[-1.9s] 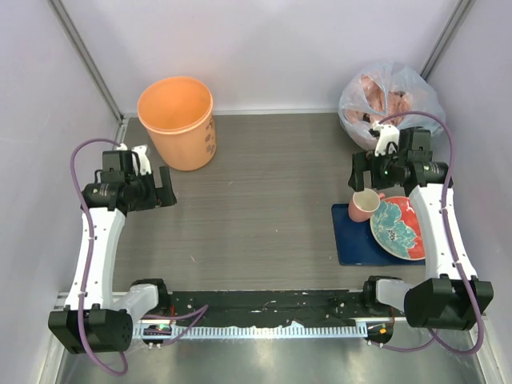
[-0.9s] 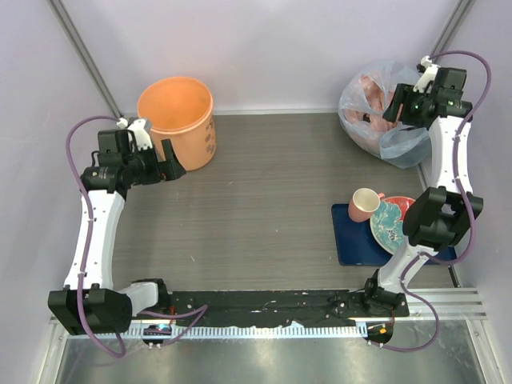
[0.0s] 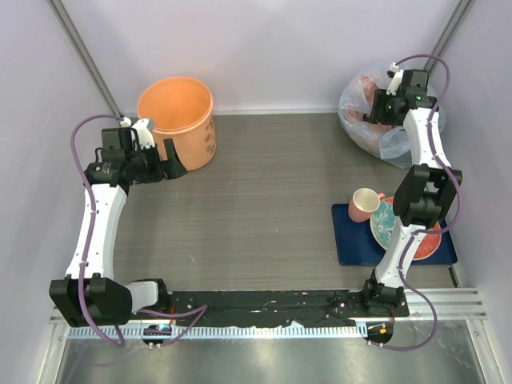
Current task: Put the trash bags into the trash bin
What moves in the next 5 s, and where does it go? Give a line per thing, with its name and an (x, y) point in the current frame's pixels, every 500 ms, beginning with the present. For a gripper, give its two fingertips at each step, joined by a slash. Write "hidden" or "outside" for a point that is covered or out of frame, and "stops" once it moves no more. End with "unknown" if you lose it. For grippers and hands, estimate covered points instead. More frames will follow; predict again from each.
pink plastic trash bag: (386, 109) (387, 106) (387, 97) (372, 83) (286, 158) (274, 163) (272, 177) (263, 196) (267, 207) (260, 210) (260, 197)
robot's left gripper: (159, 175)/(186, 170) (160, 174)/(186, 170) (162, 170)/(188, 167) (180, 157)/(201, 161) (256, 158)/(266, 190) (272, 170)/(281, 198) (264, 204)/(264, 205) (249, 196)/(249, 197) (262, 190)/(263, 190) (264, 185)/(264, 186) (227, 162)/(237, 171)
robot's right gripper: (370, 121)/(383, 122) (394, 114)/(394, 114) (416, 65)/(416, 65) (389, 53)/(389, 53) (296, 129)/(296, 129) (279, 138)/(279, 138) (287, 130)/(287, 130) (289, 148)/(303, 147) (284, 165)/(301, 152) (271, 194)/(277, 181) (277, 184)/(278, 184)

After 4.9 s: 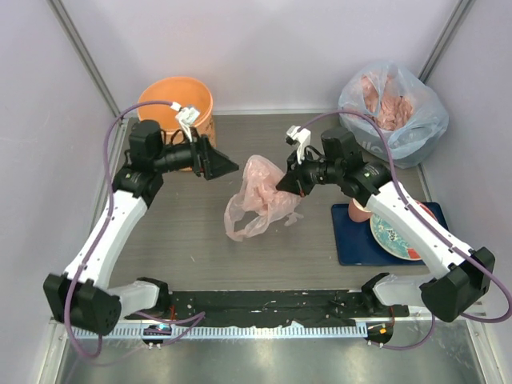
pink plastic trash bag: (260, 198) (258, 190) (262, 195) (262, 191) (255, 194) (255, 193) (256, 193) (261, 192) (267, 197) (270, 198) (273, 198)
robot's left gripper: (231, 159)/(240, 166) (237, 174)/(247, 186) (237, 165)/(237, 165) (217, 177)/(218, 177) (213, 218)/(213, 218) (217, 212)/(217, 212) (217, 211)/(218, 211) (215, 211)/(223, 211) (221, 210)/(226, 209) (227, 214)/(227, 214) (221, 216)/(230, 213)
robot's right gripper: (278, 186)/(278, 186) (273, 177)/(273, 177) (278, 187)/(278, 187) (278, 178)/(279, 171) (293, 184)/(311, 173) (291, 231)/(308, 224) (283, 233)/(294, 230) (290, 215)/(290, 215) (292, 225)/(292, 225) (286, 217)/(299, 214) (297, 221)/(297, 221)

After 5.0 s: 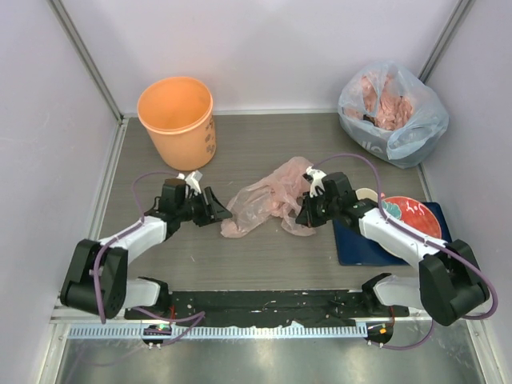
pink plastic trash bag: (273, 198) (274, 199) (278, 129) (265, 73) (271, 64) (271, 55) (276, 71) (279, 95) (271, 163) (275, 170) (266, 182)
robot's left gripper: (221, 218)/(230, 213) (228, 224)/(238, 219) (234, 179)/(234, 179) (227, 136)/(228, 136) (236, 125)/(236, 125) (234, 150)/(234, 150) (238, 143)/(238, 143) (240, 153)/(240, 153) (252, 147)/(252, 147) (264, 138)/(264, 138) (262, 127)/(262, 127)
robot's right gripper: (297, 221)/(297, 221) (297, 221)/(297, 221) (310, 185)/(310, 185) (316, 134)/(316, 134) (306, 122)/(306, 122) (315, 159)/(315, 159) (308, 119)/(308, 119) (314, 146)/(314, 146) (299, 138)/(299, 138) (278, 132)/(279, 132) (264, 138)/(270, 136)

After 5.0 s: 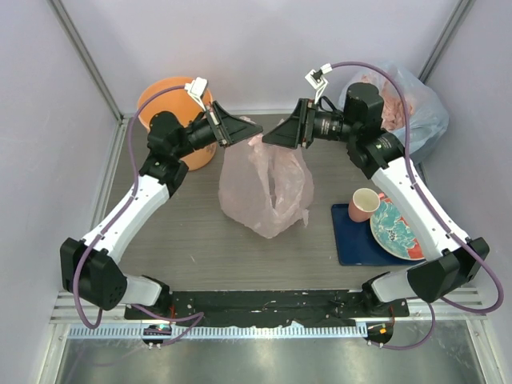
pink plastic trash bag: (265, 183) (244, 184) (243, 180) (264, 171) (305, 138) (312, 110) (307, 93) (307, 87) (313, 91) (306, 102) (286, 118)
orange trash bin: (178, 122) (178, 122) (178, 122) (178, 122) (178, 122) (178, 122) (197, 134) (233, 173) (244, 187) stops
robot's left gripper: (262, 127)/(262, 127) (262, 125)/(262, 125) (262, 127)/(262, 127) (201, 117)/(210, 114) (168, 122)/(182, 134) (176, 127)/(184, 140) (202, 149)/(203, 150) (245, 199)/(245, 200) (251, 194)/(257, 214) (199, 133)/(215, 147) (231, 120)/(238, 145)
robot's right gripper: (263, 139)/(268, 137) (248, 146)/(256, 143) (243, 150)/(247, 148) (275, 132)/(275, 132) (290, 94)/(291, 94) (295, 59)/(296, 59) (303, 38)/(303, 38) (312, 18)/(312, 18) (308, 24)/(308, 24) (298, 44)/(298, 44) (276, 66)/(276, 65)

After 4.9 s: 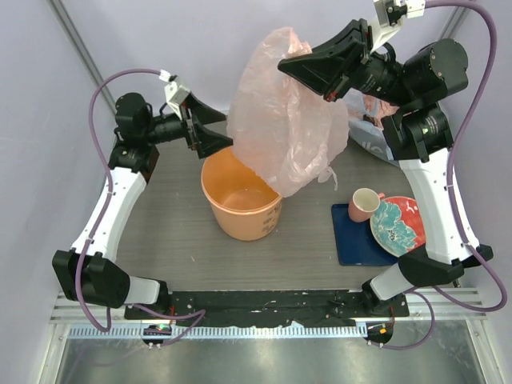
pink plastic trash bag: (286, 117) (284, 129) (269, 134) (264, 133) (257, 139) (249, 145) (254, 138) (264, 151) (260, 157) (260, 153) (259, 150)
robot's left gripper: (226, 118)/(234, 141) (238, 145)/(238, 145) (222, 146)/(225, 170) (237, 158)/(237, 158) (224, 133)/(224, 133) (228, 129)/(228, 130) (228, 128)/(228, 129) (243, 173)/(244, 173) (212, 144)/(226, 157) (233, 190)/(236, 217) (238, 183)/(239, 184)
robot's right gripper: (279, 64)/(279, 63) (266, 69)/(267, 69) (259, 68)/(259, 67) (254, 64)/(254, 64) (246, 77)/(246, 77) (269, 85)/(270, 85) (279, 79)/(279, 78) (274, 97)/(275, 96) (261, 104)/(261, 104) (255, 101)/(255, 100) (249, 101)/(249, 101)

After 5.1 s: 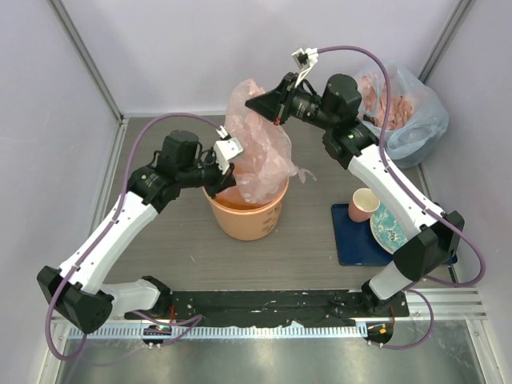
pink plastic trash bag: (258, 149) (254, 157) (251, 162) (249, 166) (248, 167) (247, 167) (248, 168) (247, 170) (235, 175) (238, 185) (235, 183)
robot's left gripper: (238, 182)/(238, 182) (222, 176)/(234, 189) (218, 151)/(234, 160) (223, 161)/(233, 166) (208, 146)/(220, 156) (225, 146)/(235, 159) (239, 142)/(250, 154) (238, 150)/(238, 150) (196, 194)/(196, 195) (191, 226)/(191, 226) (180, 201)/(191, 217)
robot's right gripper: (246, 103)/(246, 103) (241, 113)/(241, 113) (236, 125)/(237, 124) (233, 132)/(233, 131) (232, 136)/(232, 135) (231, 145)/(236, 138) (243, 148)/(249, 138) (257, 143)/(257, 142) (278, 185)/(278, 185) (289, 187)/(290, 187) (284, 172)/(293, 165)

